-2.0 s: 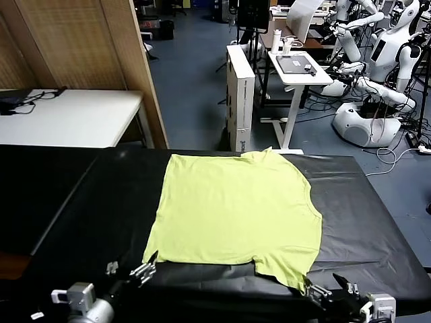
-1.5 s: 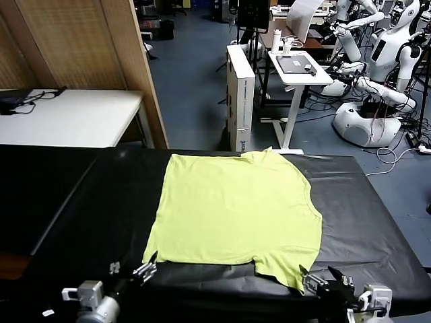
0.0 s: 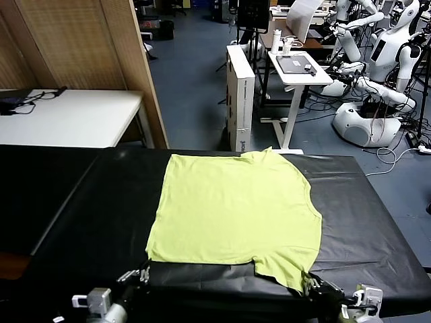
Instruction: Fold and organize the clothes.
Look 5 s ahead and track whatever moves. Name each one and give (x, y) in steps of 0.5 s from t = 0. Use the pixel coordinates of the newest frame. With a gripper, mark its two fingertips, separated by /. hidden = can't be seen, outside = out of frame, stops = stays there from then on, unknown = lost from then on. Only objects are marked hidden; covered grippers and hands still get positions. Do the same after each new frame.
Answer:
lime green T-shirt: (236, 214) (237, 220) (239, 227) (239, 222) (238, 211) (238, 202) stops
left gripper: (148, 259)/(151, 258) (141, 261)/(143, 260) (135, 261)/(138, 260) (142, 248)/(144, 247) (149, 230)/(151, 229) (154, 214)/(157, 214) (154, 209)/(156, 208) (149, 206)/(160, 205) (146, 210)/(165, 210) (146, 219)/(169, 219) (146, 228)/(173, 227)
right gripper: (303, 272)/(307, 272) (308, 280)/(312, 280) (310, 277)/(314, 278) (305, 249)/(308, 250) (300, 226)/(303, 226) (296, 207)/(299, 207) (298, 206)/(301, 206) (296, 207)/(304, 205) (297, 216)/(310, 214) (302, 231)/(319, 228) (306, 246)/(327, 242)

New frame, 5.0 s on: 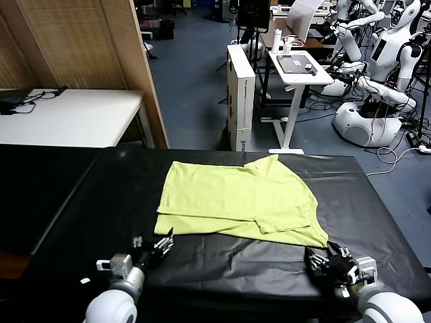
lime green T-shirt: (238, 201) (237, 202) (231, 210) (222, 220) (217, 225) stops
left gripper: (146, 228)/(173, 227) (150, 228)/(159, 227) (141, 233)/(144, 232) (128, 248)/(131, 247) (116, 257)/(128, 256) (106, 242)/(130, 243) (112, 217)/(139, 218) (129, 193)/(152, 194) (141, 176)/(161, 179) (143, 175)/(161, 178) (145, 179)/(161, 180)
right gripper: (306, 246)/(327, 242) (312, 246)/(321, 244) (313, 254)/(317, 254) (310, 264)/(313, 263) (301, 269)/(311, 265) (292, 262)/(312, 252) (283, 236)/(306, 225) (275, 202)/(294, 195) (267, 180)/(284, 176) (265, 178)/(280, 175) (265, 181)/(277, 177)

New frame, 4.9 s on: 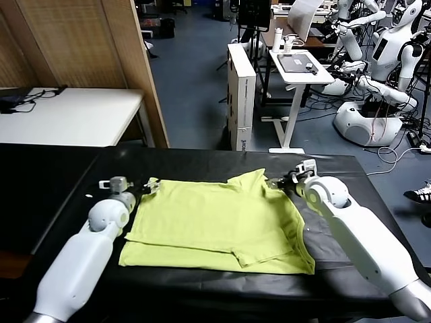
lime green T-shirt: (216, 226) (216, 226) (216, 226) (216, 223) (217, 223) (217, 232) (216, 238) stops
left gripper: (143, 178)/(161, 180) (150, 179)/(159, 180) (154, 180)/(157, 180) (150, 178)/(153, 177) (144, 182)/(146, 181) (138, 201)/(141, 199) (131, 215)/(139, 214) (121, 222)/(138, 222) (111, 229)/(137, 229) (120, 219)/(145, 220) (125, 216)/(147, 215)
right gripper: (265, 180)/(278, 177) (265, 182)/(273, 179) (265, 182)/(269, 180) (269, 175)/(272, 174) (275, 173)/(278, 173) (284, 195)/(287, 194) (285, 213)/(292, 210) (279, 219)/(293, 212) (273, 225)/(294, 215) (279, 212)/(301, 206) (281, 211)/(302, 208)

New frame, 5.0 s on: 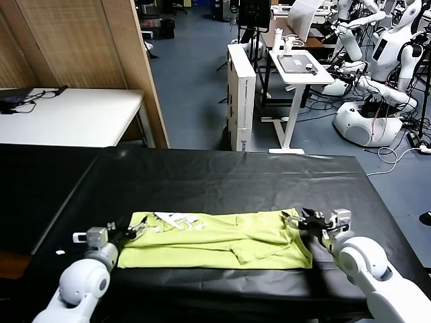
lime green T-shirt: (215, 240) (215, 240) (215, 240) (217, 237) (218, 236) (218, 236) (218, 236) (218, 236) (218, 236) (218, 236) (197, 237)
left gripper: (125, 216)/(147, 215) (129, 213)/(150, 211) (137, 214)/(140, 213) (136, 210)/(140, 209) (130, 212)/(138, 212) (128, 222)/(140, 221) (133, 233)/(143, 229) (138, 235)/(149, 231) (140, 234)/(151, 230) (141, 236)/(146, 233) (117, 235)/(121, 232)
right gripper: (281, 211)/(302, 208) (279, 211)/(300, 208) (287, 211)/(290, 209) (289, 209)/(293, 208) (289, 205)/(304, 200) (294, 203)/(318, 196) (298, 206)/(323, 199) (296, 207)/(321, 200) (293, 208)/(318, 200) (290, 210)/(315, 202) (290, 211)/(315, 202)

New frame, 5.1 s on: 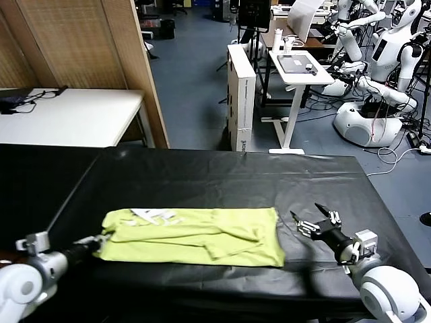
lime green T-shirt: (191, 237) (200, 237) (208, 236) (214, 237) (216, 237) stops
left gripper: (111, 234)/(114, 231) (156, 231)/(159, 229) (200, 228)/(204, 226) (230, 229)/(234, 228) (238, 230)/(242, 229) (238, 232)/(246, 230) (225, 229)/(247, 226) (204, 223)/(227, 218) (187, 218)/(212, 214) (173, 215)/(200, 212) (168, 220)/(196, 216)
right gripper: (290, 211)/(315, 203) (298, 218)/(323, 212) (305, 226)/(332, 222) (307, 231)/(334, 226) (303, 233)/(330, 226) (295, 236)/(321, 228) (273, 246)/(296, 231) (253, 263)/(272, 241) (246, 270)/(262, 246) (249, 269)/(263, 247) (251, 256)/(268, 237)

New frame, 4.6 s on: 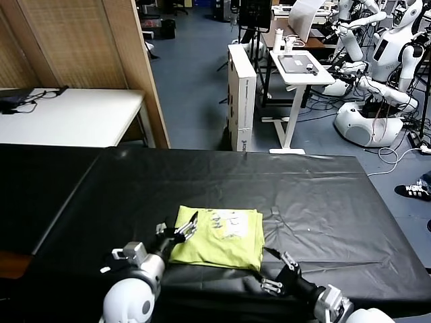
lime green T-shirt: (218, 238) (218, 238) (218, 238) (201, 234) (181, 229) (168, 225) (169, 222) (172, 220) (183, 225) stops
left gripper: (170, 214)/(198, 211) (167, 222)/(195, 217) (164, 230)/(192, 223) (153, 226)/(173, 220) (140, 219)/(150, 214) (144, 214)/(148, 211) (173, 212)/(177, 210) (193, 209)/(200, 208) (176, 204)/(200, 204) (151, 200)/(179, 201) (145, 201)/(175, 201)
right gripper: (250, 269)/(263, 247) (252, 253)/(269, 234) (254, 237)/(275, 221) (255, 234)/(278, 219) (257, 233)/(280, 219) (258, 235)/(281, 221) (258, 239)/(281, 226) (254, 242)/(278, 230) (236, 237)/(259, 232) (212, 231)/(230, 231) (212, 234)/(220, 234)

